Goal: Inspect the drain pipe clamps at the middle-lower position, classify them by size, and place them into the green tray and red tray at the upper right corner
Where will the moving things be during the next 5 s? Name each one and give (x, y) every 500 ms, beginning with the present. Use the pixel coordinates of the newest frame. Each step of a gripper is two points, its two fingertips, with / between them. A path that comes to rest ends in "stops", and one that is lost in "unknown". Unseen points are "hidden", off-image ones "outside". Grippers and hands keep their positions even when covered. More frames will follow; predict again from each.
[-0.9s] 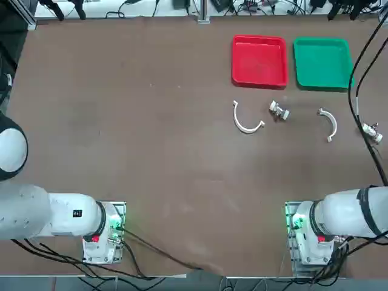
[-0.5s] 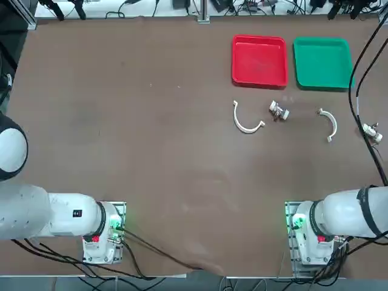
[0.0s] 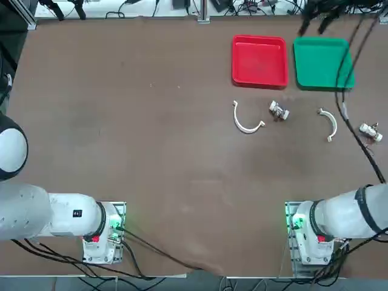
large white pipe clamp: (247, 118) (247, 118) (247, 118) (247, 118) (248, 118) (251, 109) (263, 77) (272, 59) (264, 61) stops
right gripper: (300, 35)/(320, 33) (253, 81)/(268, 73) (245, 102)/(257, 94) (236, 122)/(246, 114) (235, 126)/(241, 121) (239, 116)/(242, 114) (250, 80)/(254, 78) (259, 61)/(263, 59) (253, 64)/(258, 62) (265, 54)/(276, 52) (292, 53)/(307, 51)

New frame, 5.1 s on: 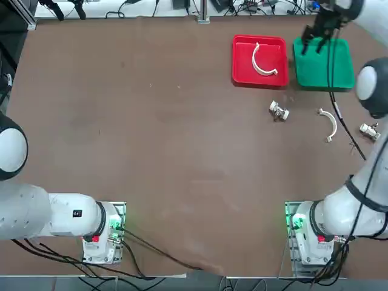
small white pipe clamp: (329, 124) (329, 124) (329, 124) (329, 124) (330, 114) (330, 94) (325, 72) (319, 68) stops
right gripper: (303, 55)/(318, 53) (324, 93)/(336, 92) (330, 120)/(343, 115) (333, 125)/(339, 123) (334, 115)/(337, 113) (335, 93)/(338, 92) (329, 72)/(332, 70) (323, 66)/(329, 63) (323, 55)/(335, 49) (329, 30)/(344, 25) outside

